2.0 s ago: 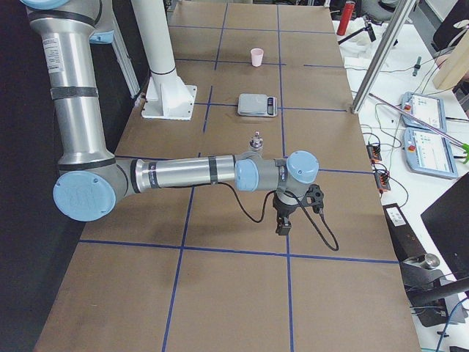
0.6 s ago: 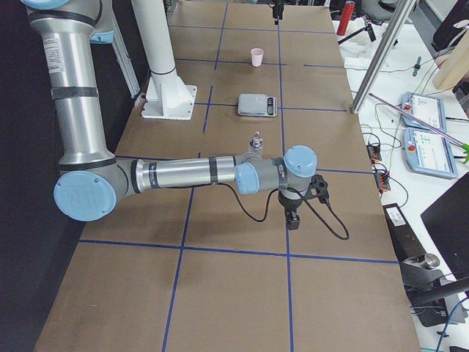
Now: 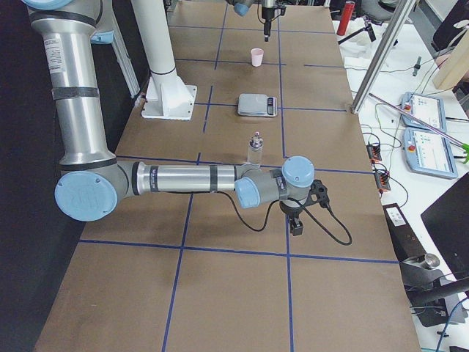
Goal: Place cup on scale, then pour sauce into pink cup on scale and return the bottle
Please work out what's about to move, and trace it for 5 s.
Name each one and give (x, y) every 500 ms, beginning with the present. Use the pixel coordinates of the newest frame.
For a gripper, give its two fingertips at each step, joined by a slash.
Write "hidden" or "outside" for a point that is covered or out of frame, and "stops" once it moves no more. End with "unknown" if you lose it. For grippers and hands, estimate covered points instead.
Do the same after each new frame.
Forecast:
pink cup: (256, 57) (256, 57) (256, 57) (258, 57) (259, 58) (261, 58) (259, 70) (257, 83) (255, 91) (253, 94) (253, 95)
robot's left gripper: (267, 41)/(266, 45) (264, 45)/(263, 51) (260, 50)/(258, 55) (258, 52)/(256, 57) (256, 56)/(255, 58) (259, 56)/(259, 57) (255, 70)/(255, 70) (253, 86)/(253, 87) (254, 91)/(254, 91) stops
robot's right gripper: (285, 208)/(293, 231) (282, 206)/(291, 228) (280, 208)/(289, 229) (279, 208)/(289, 229) (279, 208)/(288, 229) (279, 207)/(289, 228) (277, 210)/(287, 231) stops

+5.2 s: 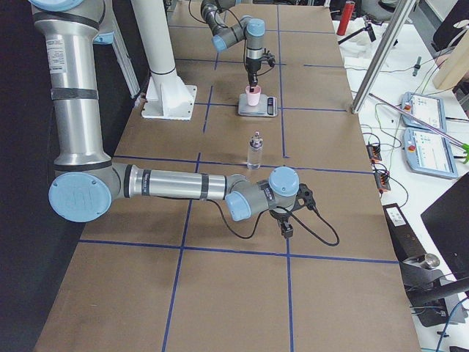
robot's left gripper: (251, 93)/(252, 94) (253, 87)/(255, 91) (257, 73)/(259, 77) (258, 65)/(260, 69) (260, 64)/(262, 67) (272, 51)/(272, 57) (278, 40)/(276, 47) (281, 34)/(277, 42) (282, 30)/(278, 38) stops
robot's right gripper: (275, 211)/(284, 233) (274, 201)/(283, 223) (267, 158)/(273, 179) (250, 117)/(251, 138) (240, 111)/(240, 130) (231, 126)/(231, 142) (236, 134)/(236, 149) (246, 142)/(246, 158) (245, 139)/(246, 155) (243, 146)/(243, 161) (243, 146)/(244, 161)

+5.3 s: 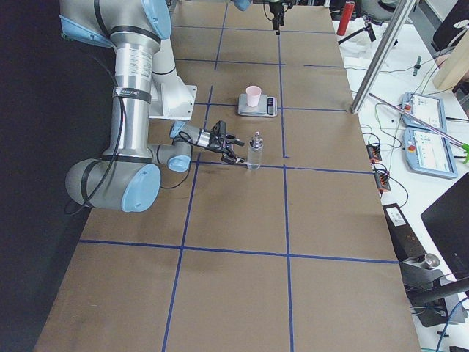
clear glass sauce bottle: (255, 152) (255, 152) (255, 152) (255, 152) (255, 152) (256, 150) (260, 139) (264, 129) (268, 119) (268, 113) (269, 106)
robot's right gripper: (245, 146)/(245, 161) (250, 147)/(250, 162) (251, 150)/(251, 165) (254, 153)/(254, 167) (258, 152)/(258, 166) (260, 148)/(260, 161) (265, 139)/(267, 149) (269, 131)/(272, 139) (272, 120)/(274, 126) (274, 109)/(277, 112) (273, 111)/(276, 109)

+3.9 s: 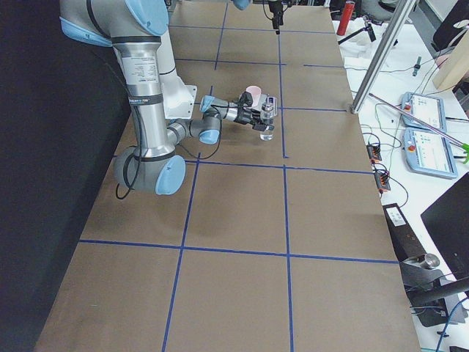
clear glass sauce bottle: (267, 120) (268, 114) (269, 107) (268, 103) (265, 101) (264, 100) (263, 99) (262, 98) (262, 96) (261, 98) (260, 100)
robot's right gripper: (272, 120)/(274, 127) (274, 110)/(277, 114) (273, 110)/(276, 110) (272, 112)/(276, 106) (270, 111)/(273, 101) (270, 109)/(272, 97) (269, 107)/(272, 95) (269, 106)/(271, 93) (269, 104)/(270, 91) (268, 105)/(269, 93) (266, 106)/(268, 98)

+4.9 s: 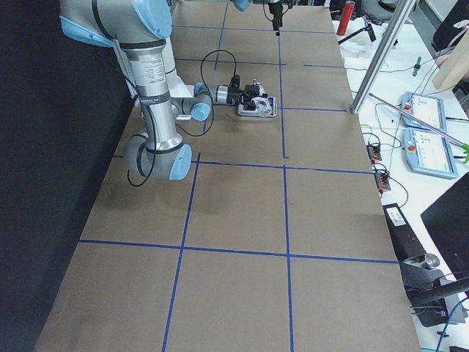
clear glass sauce bottle: (260, 99) (258, 106) (256, 112) (254, 120) (252, 128) (251, 136) (250, 142) (250, 145) stops
robot's right gripper: (267, 107)/(268, 97) (264, 105)/(265, 102) (261, 110)/(263, 113) (259, 121)/(261, 128) (258, 132)/(258, 142) (257, 138)/(257, 148) (257, 142)/(256, 152) (256, 144)/(256, 155) (256, 146)/(255, 157) stops

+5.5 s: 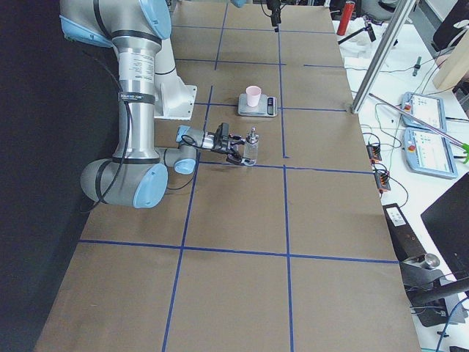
robot's left gripper: (279, 27)/(277, 35) (278, 26)/(275, 33) (277, 26)/(275, 33) (277, 26)/(275, 33) (277, 26)/(275, 34) (277, 27)/(274, 35) (284, 15)/(280, 22) outside/(276, 4) outside/(264, 2) outside/(259, 2) outside
robot's right gripper: (251, 146)/(251, 161) (245, 143)/(245, 158) (236, 150)/(237, 165) (231, 169)/(232, 188) (238, 183)/(240, 202) (268, 187)/(271, 206) (288, 196)/(297, 217) (270, 210)/(279, 234) (262, 215)/(272, 241) (256, 221)/(264, 247) (258, 219)/(266, 244)

